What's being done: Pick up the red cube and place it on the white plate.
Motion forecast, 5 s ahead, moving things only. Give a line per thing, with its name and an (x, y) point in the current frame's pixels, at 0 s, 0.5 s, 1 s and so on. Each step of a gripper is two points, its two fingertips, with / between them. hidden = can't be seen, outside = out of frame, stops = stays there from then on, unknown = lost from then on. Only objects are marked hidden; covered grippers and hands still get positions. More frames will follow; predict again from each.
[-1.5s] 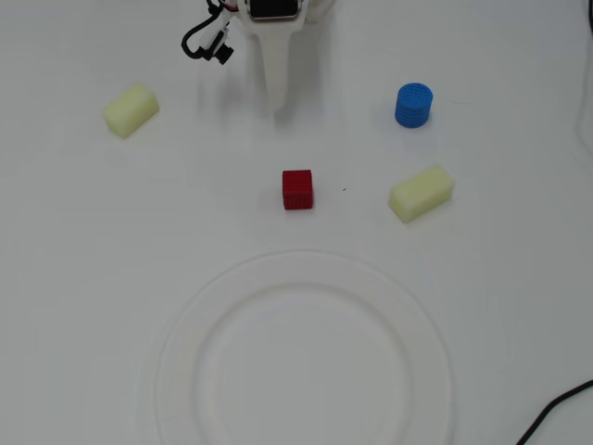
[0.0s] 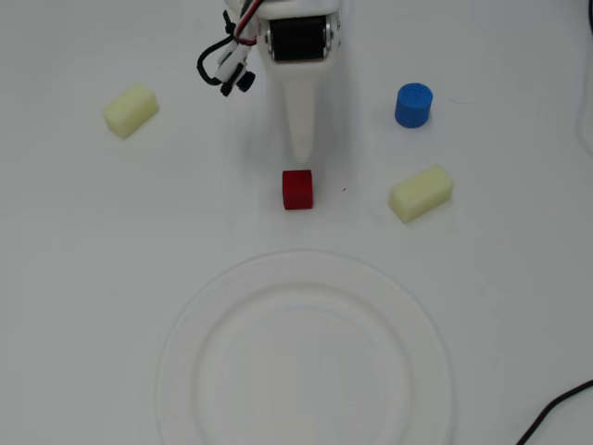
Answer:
red cube: (297, 189) (296, 187) (296, 184) (327, 157) (337, 212) (341, 288) (346, 363) stops
white robot gripper: (302, 161)/(302, 158) (293, 185)/(295, 173) (284, 209)/(288, 188) (312, 180)/(315, 167) (311, 192)/(313, 183) (302, 214)/(304, 208) (294, 235)/(295, 234) (279, 132)/(280, 135) (290, 123)/(291, 126) (296, 105)/(297, 107) (277, 106)/(283, 109)

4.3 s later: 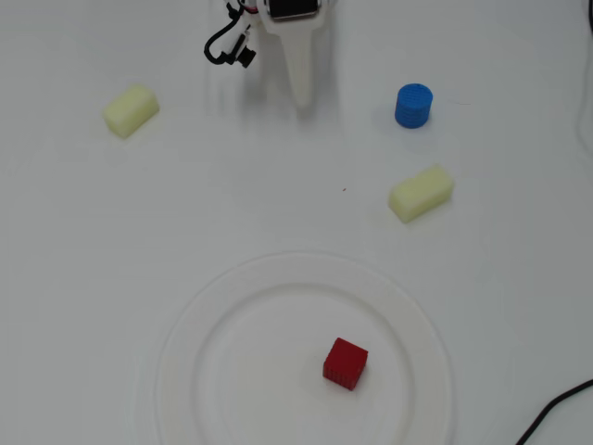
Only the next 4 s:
white robot gripper: (303, 104)/(303, 107) (284, 106)/(289, 108) (274, 105)/(278, 108) stops

